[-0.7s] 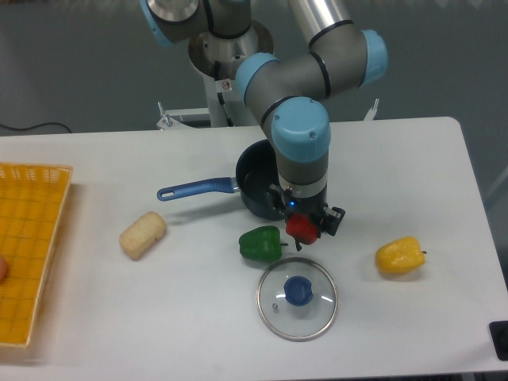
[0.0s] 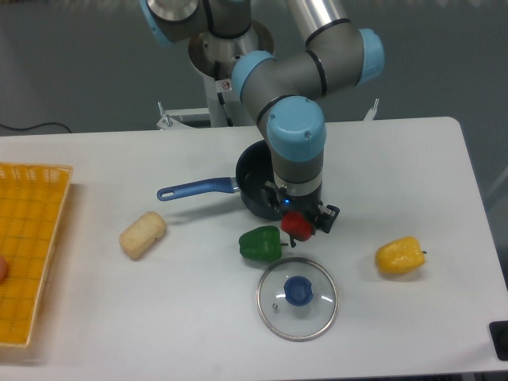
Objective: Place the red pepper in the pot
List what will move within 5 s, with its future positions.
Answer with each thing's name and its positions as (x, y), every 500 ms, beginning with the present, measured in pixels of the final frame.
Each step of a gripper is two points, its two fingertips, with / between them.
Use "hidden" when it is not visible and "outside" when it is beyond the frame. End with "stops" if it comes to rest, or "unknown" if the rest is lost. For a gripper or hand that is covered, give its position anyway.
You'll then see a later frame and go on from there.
red pepper: (297, 225) (273, 218) (269, 197) (278, 171) (279, 162) (279, 162) (278, 161) (278, 161) (279, 163) (281, 168) (283, 172)
gripper: (310, 230)/(289, 220) (286, 220)/(267, 209) (273, 208)/(257, 194) (278, 182)/(265, 166) (278, 176)/(265, 159) (279, 176)/(266, 159) (276, 175)/(264, 157) (277, 177)/(264, 159) (276, 178)/(263, 160) (279, 183)/(267, 166) (280, 188)/(268, 170)

